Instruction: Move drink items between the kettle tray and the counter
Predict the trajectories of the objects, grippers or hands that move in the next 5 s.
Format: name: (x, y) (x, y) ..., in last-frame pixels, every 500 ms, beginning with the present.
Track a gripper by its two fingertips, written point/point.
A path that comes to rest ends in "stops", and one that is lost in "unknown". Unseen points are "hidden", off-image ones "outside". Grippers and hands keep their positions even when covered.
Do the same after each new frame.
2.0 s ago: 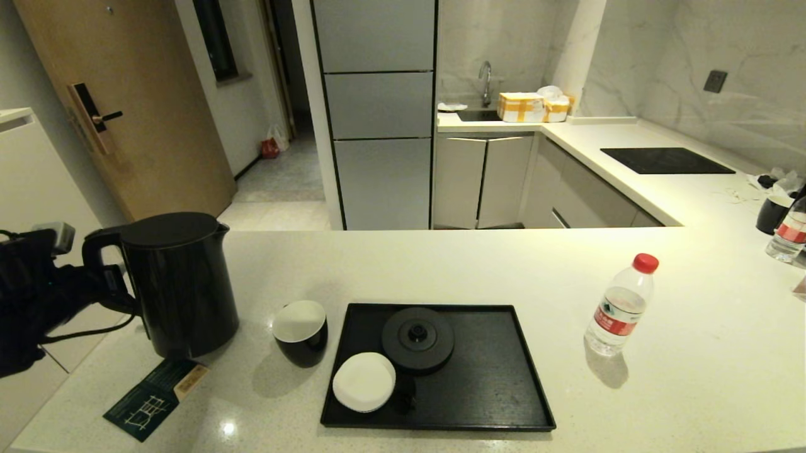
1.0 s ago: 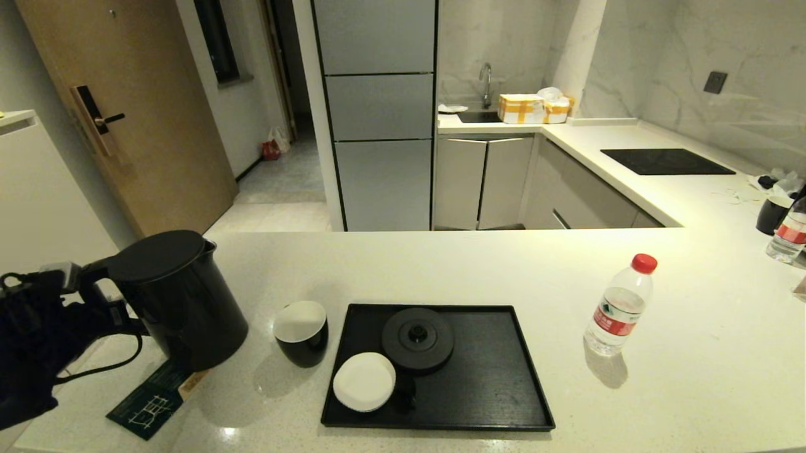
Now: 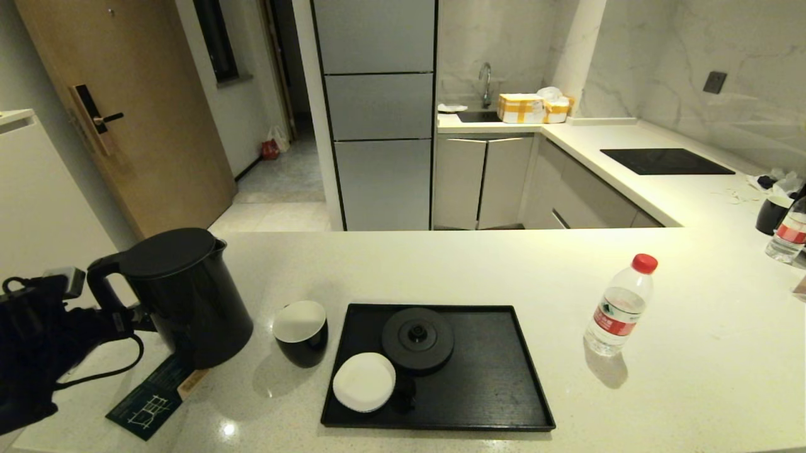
robot's left gripper: (99, 304)/(151, 297) (92, 300)/(151, 293) (88, 299)/(150, 291) (86, 304)/(150, 296) (77, 310)/(144, 301) (69, 311)/(139, 301) (53, 310)/(129, 300) (19, 286)/(96, 278) (10, 151)/(14, 150) outside outside

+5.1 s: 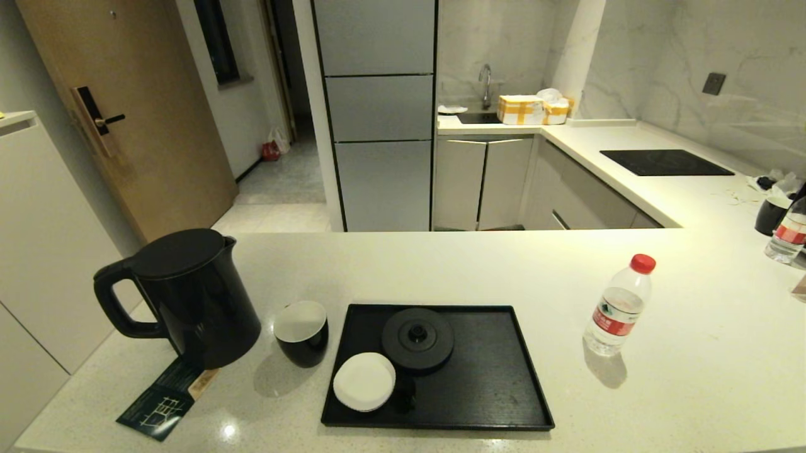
robot's left gripper: outside outside outside outside outside outside outside (37, 335)/(42, 334) (57, 345)/(61, 344) (58, 357)/(93, 350) (48, 362)/(116, 347)

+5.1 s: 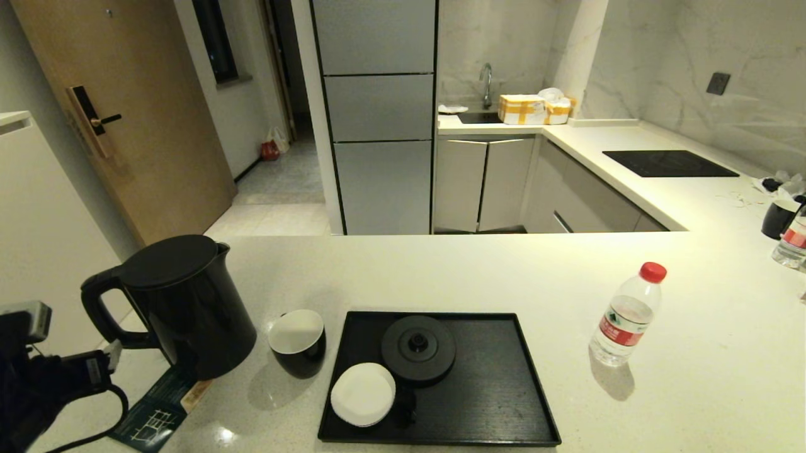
black electric kettle: (181, 306) (181, 306) (181, 306) (182, 304) (183, 303) (184, 302) (187, 301) (188, 301) (184, 302) (184, 300) (180, 268)
robot's left gripper: (49, 357)/(119, 342) (60, 340)/(133, 327) (66, 336)/(139, 325) (73, 324)/(144, 314) (81, 320)/(151, 311) (85, 318)/(154, 309) (85, 312)/(154, 303) (89, 303)/(146, 297) (112, 301)/(129, 299) (118, 299)/(134, 297) (104, 250)/(120, 249)

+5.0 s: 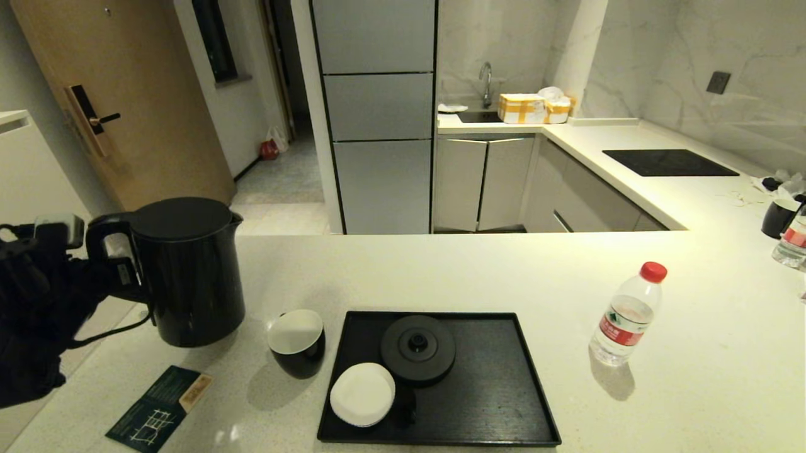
black electric kettle: (180, 268) (176, 235) (203, 191) (265, 174) (344, 198) (392, 237) (410, 269) (415, 283) (419, 287) (419, 290) (419, 294)
robot's left gripper: (104, 250)/(120, 249) (91, 222)/(108, 219) (118, 170)/(134, 166) (190, 152)/(206, 149) (271, 174)/(285, 172) (326, 209)/(339, 208) (345, 238)/(358, 237) (350, 253)/(362, 252) (359, 264)/(371, 264) stops

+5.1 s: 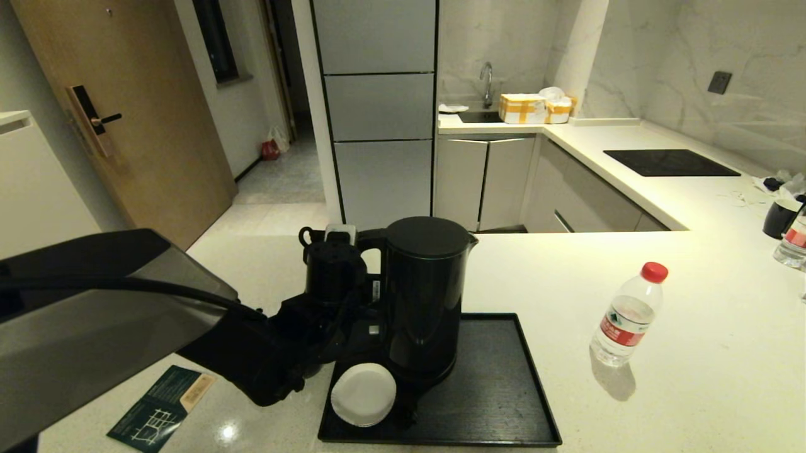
black electric kettle: (419, 294) (424, 300) (428, 305) stops
round black kettle base: (419, 351) (428, 356) (429, 357) stops
robot's left gripper: (354, 265)/(366, 266) (357, 274)/(370, 275) (358, 272)/(371, 274) (358, 277)/(370, 279) (356, 278)/(375, 281) (345, 273)/(387, 279) (340, 272)/(390, 278) (338, 275)/(391, 282) (338, 273)/(393, 280) (333, 275)/(390, 283) (329, 280)/(386, 288)

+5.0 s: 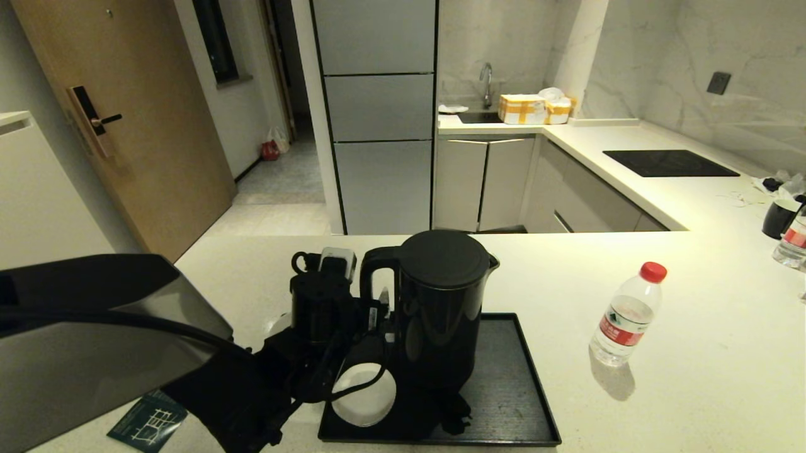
robot's left gripper: (329, 280)/(386, 288) (308, 266)/(372, 274) (255, 277)/(328, 283) (213, 327)/(291, 328) (217, 381)/(255, 382) (243, 430)/(246, 430) (263, 424)/(268, 425) (259, 401)/(300, 400) (253, 398)/(309, 395) (258, 391)/(320, 390) (268, 365)/(330, 364)

